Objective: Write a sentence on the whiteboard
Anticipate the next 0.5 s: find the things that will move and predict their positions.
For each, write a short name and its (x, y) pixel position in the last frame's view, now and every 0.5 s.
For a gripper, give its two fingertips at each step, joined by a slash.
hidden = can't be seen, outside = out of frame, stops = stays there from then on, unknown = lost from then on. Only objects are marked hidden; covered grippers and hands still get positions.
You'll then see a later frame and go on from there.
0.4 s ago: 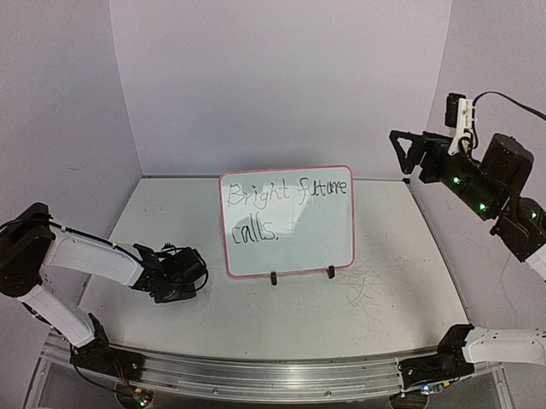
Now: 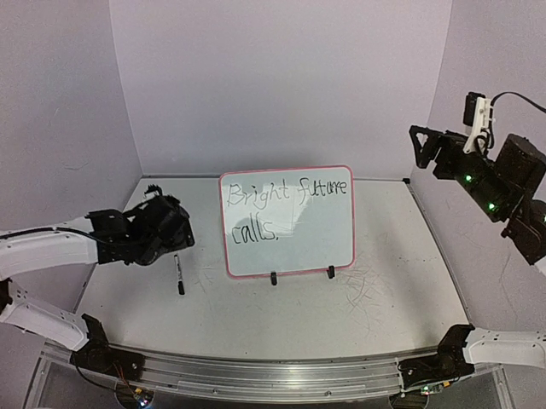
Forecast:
left gripper: (192, 244)/(181, 239) (174, 109)/(169, 103)
right gripper: (409, 131)/(413, 126) (444, 108)/(448, 102)

